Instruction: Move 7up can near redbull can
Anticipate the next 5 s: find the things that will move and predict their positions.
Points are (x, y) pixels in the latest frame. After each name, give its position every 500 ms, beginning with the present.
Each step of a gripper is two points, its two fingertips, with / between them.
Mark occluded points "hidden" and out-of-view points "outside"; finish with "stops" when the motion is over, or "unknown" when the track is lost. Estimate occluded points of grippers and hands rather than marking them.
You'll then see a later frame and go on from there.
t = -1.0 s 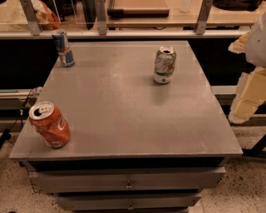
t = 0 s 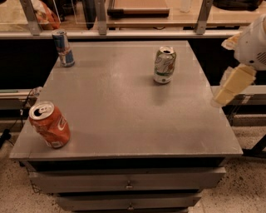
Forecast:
green and white 7up can: (165, 65) (165, 65) (165, 65) (165, 65) (165, 65) (165, 63) (168, 52) (159, 48) (137, 35) (114, 32) (100, 38)
robot gripper: (215, 103)/(224, 45) (195, 87)/(214, 43) (176, 75)/(202, 47) (164, 72)/(187, 49) (154, 70)/(170, 52) (152, 64)/(165, 50) (154, 52)/(166, 38) (146, 48)/(159, 35) (123, 34)/(136, 24) (99, 30)/(113, 21) (86, 36)/(99, 27)

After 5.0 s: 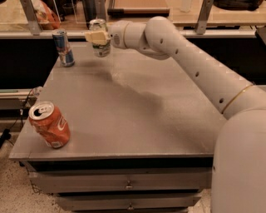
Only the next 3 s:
green and white 7up can: (100, 38) (93, 44) (87, 46) (83, 47) (82, 49) (84, 50) (84, 50)
robot gripper: (86, 36)/(99, 27) (79, 41)/(91, 33) (73, 43)/(85, 35) (68, 45)/(82, 37) (68, 46)/(81, 37) (70, 48)/(91, 34) (80, 53)/(110, 30)

